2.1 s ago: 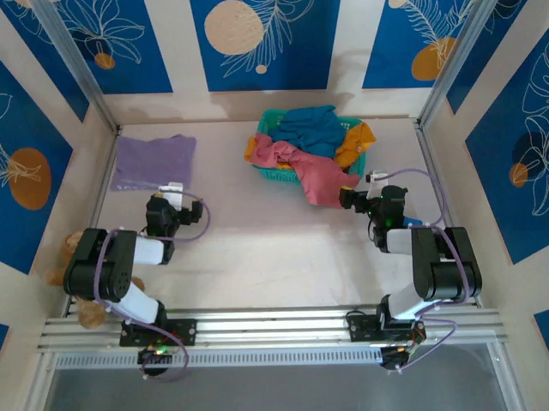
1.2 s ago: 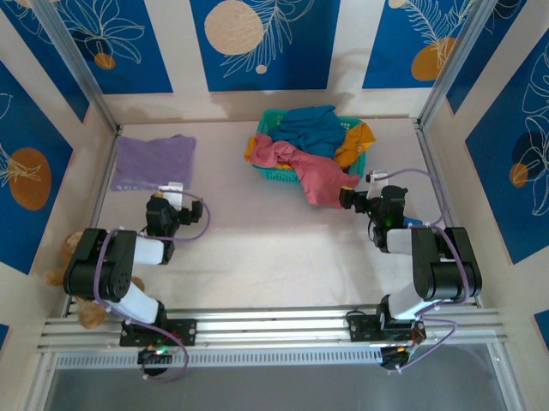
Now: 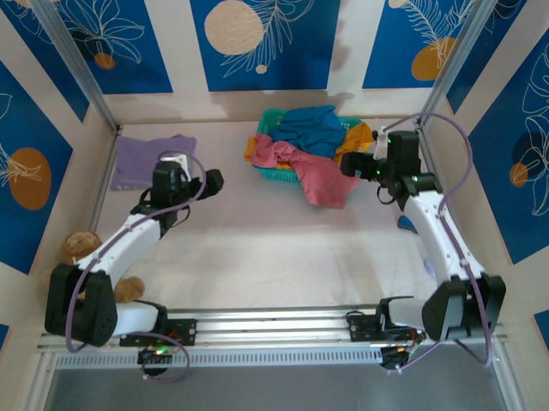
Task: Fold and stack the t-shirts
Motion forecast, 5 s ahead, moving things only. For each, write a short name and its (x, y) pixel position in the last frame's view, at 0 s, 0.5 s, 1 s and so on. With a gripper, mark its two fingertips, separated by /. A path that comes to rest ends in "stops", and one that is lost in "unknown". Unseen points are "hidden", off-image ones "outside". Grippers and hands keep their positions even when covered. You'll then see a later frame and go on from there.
blue t-shirt: (309, 131) (309, 131) (336, 138) (364, 145) (379, 149) (386, 152) (393, 152) (412, 154) stops
teal laundry basket: (311, 147) (311, 147) (332, 153) (353, 158) (366, 160) (373, 160) (376, 158) (393, 158) stops
pink t-shirt: (309, 169) (309, 169) (322, 171) (335, 174) (342, 173) (344, 169) (342, 159) (364, 154) stops
orange t-shirt: (331, 146) (331, 146) (349, 158) (366, 169) (375, 173) (377, 173) (372, 172) (392, 171) stops
robot's left gripper: (193, 183)/(218, 176) (239, 191)/(257, 178) (268, 172)/(281, 158) (301, 156)/(313, 142) (318, 144)/(330, 130) (298, 151)/(313, 138) (263, 145)/(285, 140) (254, 160)/(277, 157) (246, 166)/(270, 162) (244, 173)/(268, 169) (241, 173)/(266, 170)
robot's right gripper: (347, 161)/(377, 163) (321, 153)/(346, 156) (323, 160)/(347, 168) (335, 185)/(360, 197) (337, 177)/(359, 193) (337, 160)/(357, 179) (345, 158)/(355, 183) (363, 153)/(371, 178) (370, 143)/(390, 166) (376, 139)/(392, 149) (385, 139)/(387, 141)

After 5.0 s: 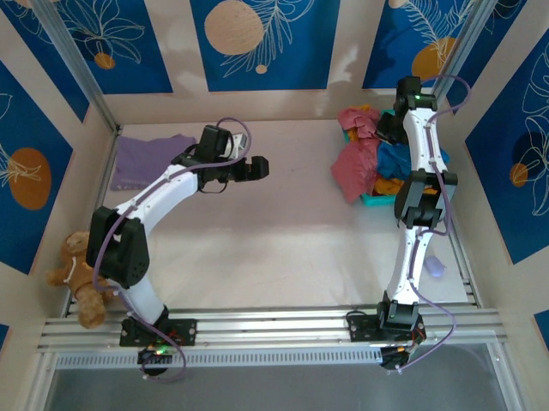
blue t-shirt: (409, 153) (400, 142) (390, 130) (341, 140) (274, 213) (272, 228) (272, 228) (272, 228) (272, 228) (270, 227) (268, 222)
robot's left gripper: (241, 173)/(266, 170) (234, 173)/(259, 169) (219, 178)/(244, 173) (186, 187)/(212, 179) (168, 199)/(194, 188) (195, 216)/(220, 209) (237, 219)/(254, 220) (243, 216)/(252, 216) (246, 215)/(246, 215) (230, 192)/(230, 192) (206, 176)/(206, 176)
robot's right gripper: (385, 139)/(387, 140) (386, 135)/(387, 136) (387, 83)/(388, 83) (360, 17)/(361, 17) (270, 130)/(273, 129) (291, 181)/(308, 182) (314, 235)/(330, 239) (314, 230)/(331, 235) (314, 237)/(330, 241) (307, 258)/(323, 261) (314, 260)/(315, 260)

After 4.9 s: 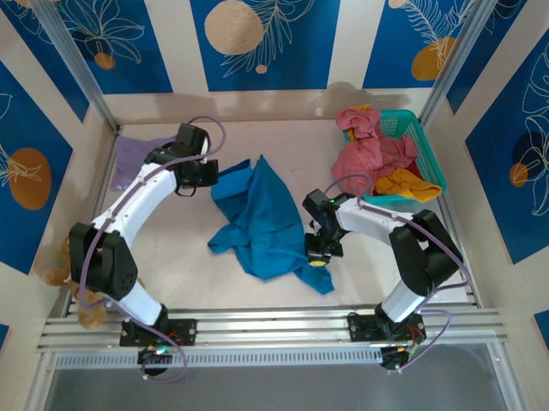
blue t-shirt: (269, 226) (263, 206) (244, 153) (287, 208) (296, 219) (296, 219) (291, 217) (269, 185) (259, 219) (257, 229) (257, 229)
robot's left gripper: (210, 178)/(210, 178) (176, 118)/(176, 118) (130, 113)/(130, 113) (171, 211)/(171, 211) (171, 206)/(171, 206) (171, 206)/(171, 206) (170, 201)/(170, 201) (138, 131)/(138, 131) (163, 162)/(163, 162) (168, 169)/(168, 169) (169, 174)/(169, 174)
robot's right gripper: (313, 263)/(315, 263) (325, 188)/(325, 188) (359, 190)/(359, 191) (308, 225)/(324, 228) (273, 239)/(284, 240) (276, 238)/(290, 239) (282, 232)/(283, 232) (324, 178)/(324, 178) (323, 199)/(332, 202) (283, 234)/(296, 233) (287, 205)/(299, 206)

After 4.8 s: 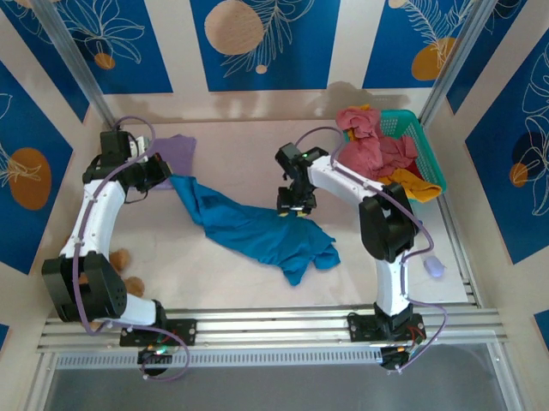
blue t-shirt: (257, 229) (257, 229) (257, 183) (257, 164) (255, 197) (250, 173) (256, 169) (244, 183) (240, 164) (240, 161) (257, 216)
robot's left gripper: (168, 172)/(168, 172) (170, 175)/(170, 175) (153, 148)/(153, 148) (108, 93)/(108, 93) (146, 182)/(147, 182) (117, 112)/(117, 112) (84, 72)/(84, 72) (104, 67)/(104, 67) (82, 14)/(82, 14) (113, 139)/(113, 139) (137, 231)/(140, 228)
robot's right gripper: (285, 214)/(297, 214) (288, 211)/(292, 212) (297, 175)/(297, 175) (365, 123)/(365, 123) (345, 212)/(346, 213) (354, 142)/(355, 143) (378, 108)/(378, 108) (357, 98)/(358, 98) (360, 61)/(361, 61) (360, 182)/(361, 182) (345, 253)/(357, 258)

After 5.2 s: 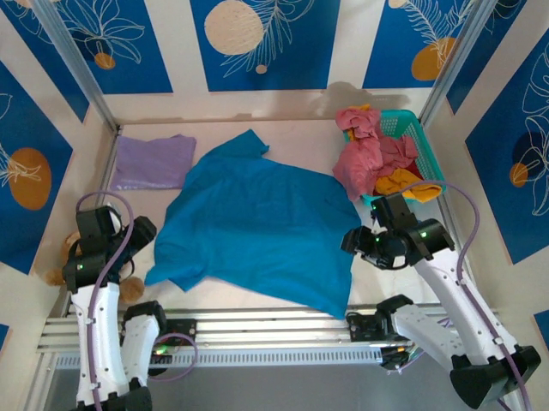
blue t-shirt: (256, 226) (256, 226) (256, 226) (256, 226) (256, 220) (255, 215) stops
robot's left gripper: (131, 240)/(147, 227) (160, 212)/(175, 201) (204, 170)/(219, 163) (212, 166)/(226, 159) (199, 165)/(212, 156) (194, 158)/(209, 149) (175, 187)/(193, 179) (164, 219)/(182, 211) (165, 229)/(182, 220) (165, 236)/(182, 227) (162, 236)/(179, 226)
robot's right gripper: (346, 247)/(364, 256) (324, 219)/(342, 226) (312, 214)/(330, 220) (306, 206)/(324, 213) (300, 194)/(318, 199) (305, 184)/(324, 188) (320, 230)/(337, 237) (341, 275)/(354, 284) (351, 285)/(362, 294) (349, 283)/(358, 292) (348, 287)/(354, 297)

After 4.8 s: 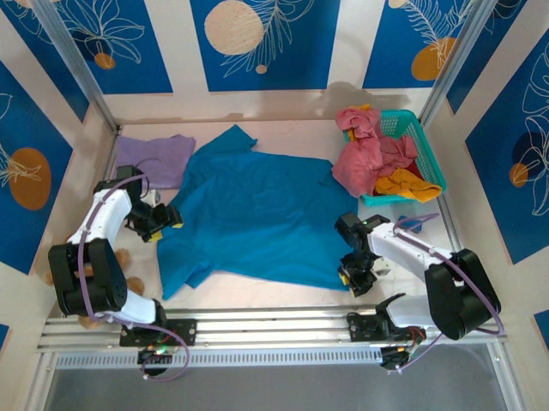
blue t-shirt: (255, 215) (255, 215) (255, 215) (256, 215) (256, 215) (256, 213) (256, 210) (256, 203) (256, 200) stops
robot's left gripper: (162, 236)/(179, 226) (161, 237)/(178, 227) (159, 246)/(173, 237) (156, 248)/(165, 242) (164, 248)/(164, 248) (162, 239)/(162, 239) (164, 227)/(164, 227) (167, 214)/(167, 214) (167, 210)/(167, 210) (166, 207)/(166, 207) (155, 217)/(166, 210)
robot's right gripper: (348, 284)/(355, 293) (347, 287)/(350, 292) (351, 282)/(352, 283) (355, 281)/(355, 281) (355, 279)/(355, 280) (354, 272)/(355, 272) (356, 264)/(356, 264) (356, 249)/(357, 249) (355, 244)/(356, 245) (352, 236)/(355, 243) (320, 238)/(331, 248)

